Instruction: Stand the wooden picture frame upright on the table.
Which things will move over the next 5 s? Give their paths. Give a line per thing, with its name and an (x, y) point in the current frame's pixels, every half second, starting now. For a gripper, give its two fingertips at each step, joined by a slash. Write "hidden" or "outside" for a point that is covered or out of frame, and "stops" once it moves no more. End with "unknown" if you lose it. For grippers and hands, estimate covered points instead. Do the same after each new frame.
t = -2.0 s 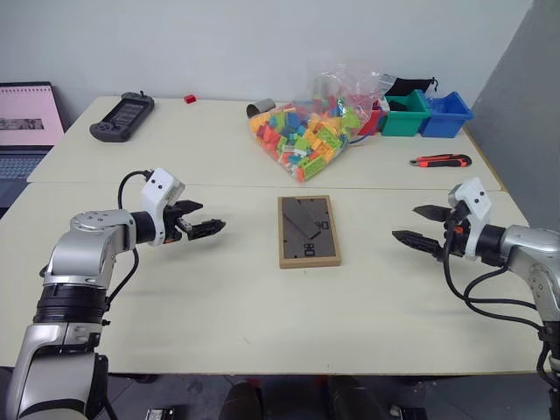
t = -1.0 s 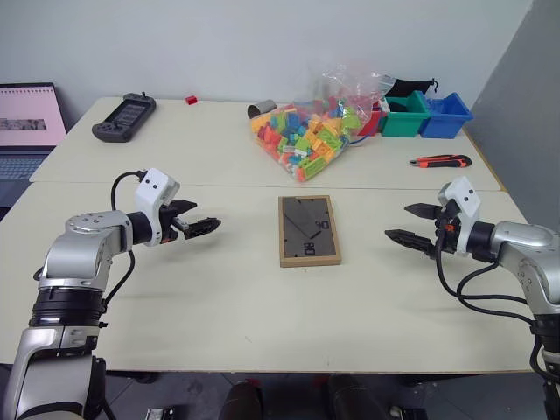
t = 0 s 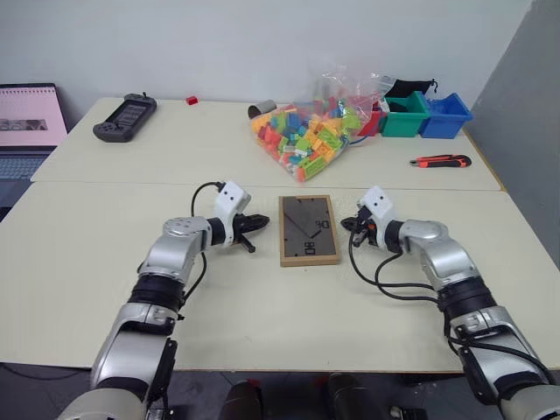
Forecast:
wooden picture frame: (309, 231) (306, 234) (306, 249) (306, 253) (306, 254) (305, 255) (305, 255) (303, 257) (297, 263) (294, 262) (293, 253)
left gripper: (270, 219)/(267, 220) (277, 230)/(275, 230) (275, 243)/(273, 243) (273, 244)/(270, 245) (269, 240)/(265, 242) (273, 251)/(269, 252) (277, 251)/(272, 253) (284, 258)/(279, 260) (291, 271)/(287, 273) (293, 271)/(289, 273) (290, 261)/(286, 263)
right gripper: (339, 222)/(342, 222) (333, 224)/(335, 224) (333, 241)/(336, 241) (340, 242)/(342, 242) (350, 239)/(353, 239) (354, 241)/(356, 241) (348, 244)/(351, 244) (335, 246)/(338, 247) (325, 245)/(327, 246) (323, 240)/(326, 241) (335, 233)/(338, 233)

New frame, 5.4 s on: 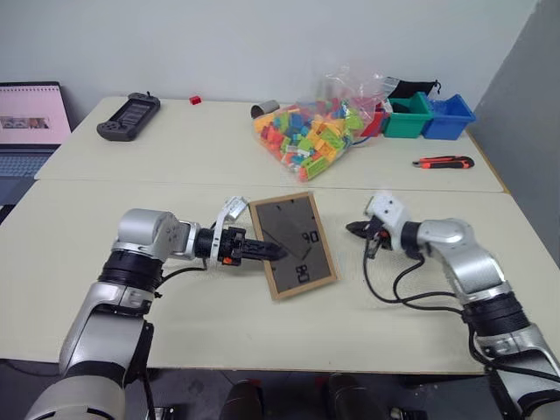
wooden picture frame: (292, 245) (283, 227) (284, 224) (286, 225) (288, 226) (287, 238) (299, 253) (305, 258) (308, 256) (314, 239) (324, 172)
left gripper: (288, 253)/(283, 255) (279, 237)/(274, 239) (280, 234)/(276, 237) (282, 235)/(278, 237) (284, 235)/(280, 238) (279, 246)/(275, 248) (287, 259)/(283, 261) (292, 264)/(287, 266) (295, 263)/(290, 265) (284, 242)/(277, 245) (263, 228)/(247, 215)
right gripper: (345, 227)/(348, 227) (307, 219)/(316, 200) (296, 222)/(303, 192) (300, 228)/(306, 198) (304, 233)/(309, 204) (352, 230)/(356, 192) (334, 230)/(336, 199) (310, 225)/(309, 215) (309, 224)/(306, 219) (322, 214)/(320, 207) (319, 189)/(324, 186)

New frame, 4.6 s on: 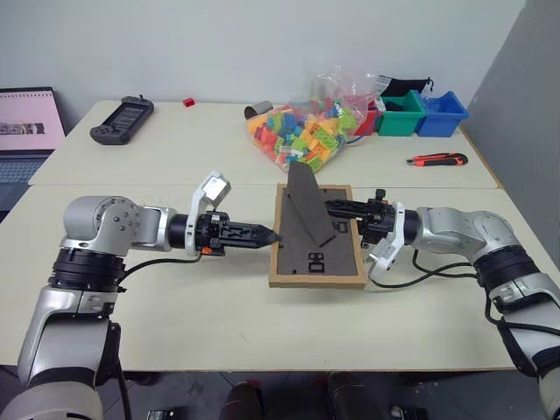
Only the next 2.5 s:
wooden picture frame: (316, 234) (326, 157) (306, 181) (291, 200) (294, 199) (297, 198)
left gripper: (281, 237)/(274, 240) (259, 226)/(240, 209) (262, 231)/(242, 209) (265, 234)/(242, 208) (265, 234)/(242, 209) (262, 231)/(239, 207)
right gripper: (326, 211)/(324, 204) (318, 184)/(324, 181) (301, 206)/(307, 203) (285, 225)/(291, 220) (299, 234)/(309, 219) (327, 248)/(338, 224)

